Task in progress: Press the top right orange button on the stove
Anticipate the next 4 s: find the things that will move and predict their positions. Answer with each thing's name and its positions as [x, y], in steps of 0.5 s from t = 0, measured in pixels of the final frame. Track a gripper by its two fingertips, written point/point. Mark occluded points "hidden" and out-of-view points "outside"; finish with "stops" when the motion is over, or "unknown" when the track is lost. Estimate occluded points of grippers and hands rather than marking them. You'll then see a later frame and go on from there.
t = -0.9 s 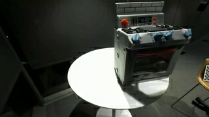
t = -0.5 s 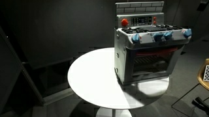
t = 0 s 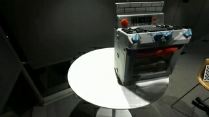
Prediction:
black robot gripper: [185, 2]/[202, 0] [172, 4]/[190, 1] [166, 9]/[182, 5] [163, 14]/[177, 10] [160, 16]/[174, 12] [158, 17]/[171, 13] [155, 19]/[169, 15] [157, 17]/[171, 13] [159, 14]/[174, 12]

